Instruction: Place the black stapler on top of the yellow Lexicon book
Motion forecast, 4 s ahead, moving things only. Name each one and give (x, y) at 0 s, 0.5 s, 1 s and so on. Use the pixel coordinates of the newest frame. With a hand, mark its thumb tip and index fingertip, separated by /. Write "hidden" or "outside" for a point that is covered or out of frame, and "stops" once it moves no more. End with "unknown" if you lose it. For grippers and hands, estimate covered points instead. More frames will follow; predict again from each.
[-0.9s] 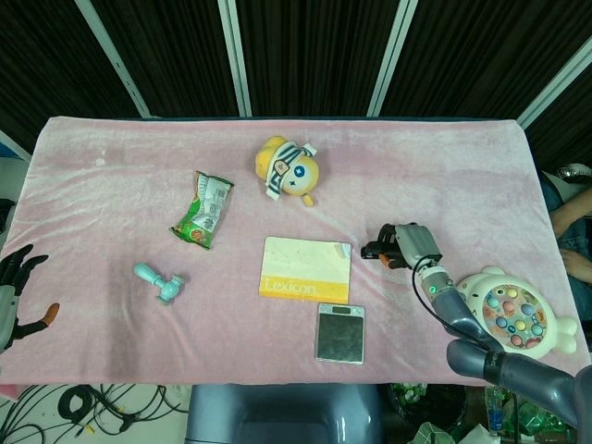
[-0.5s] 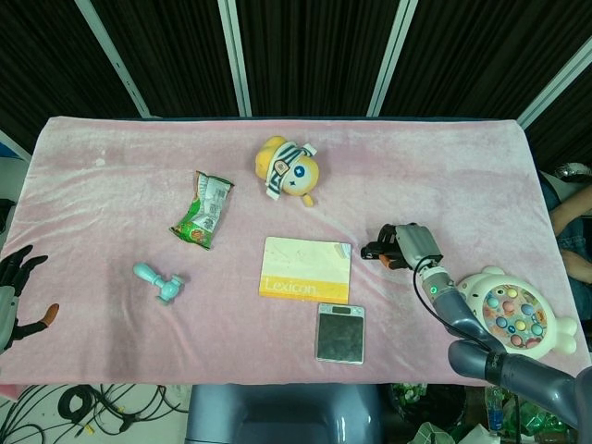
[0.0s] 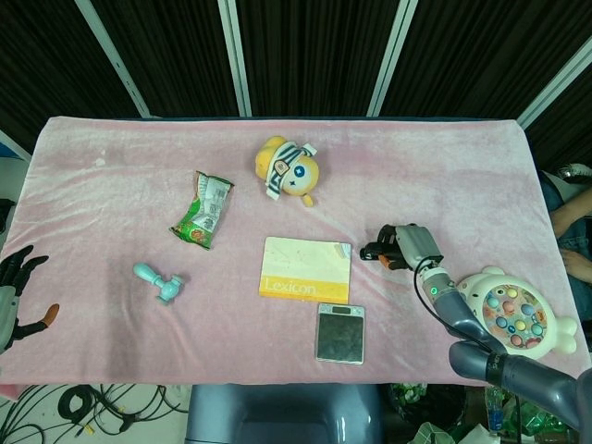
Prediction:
black stapler: (386, 251) (385, 248) (370, 249) (335, 256) (306, 263) (301, 264) stops
right robot hand: (380, 256)/(379, 243) (379, 253)/(378, 240) (365, 255)/(364, 241) (328, 262)/(328, 247) (296, 268)/(298, 253) (293, 267)/(294, 247) (299, 267)/(299, 222) (389, 247)/(401, 191) (471, 287)/(486, 231)

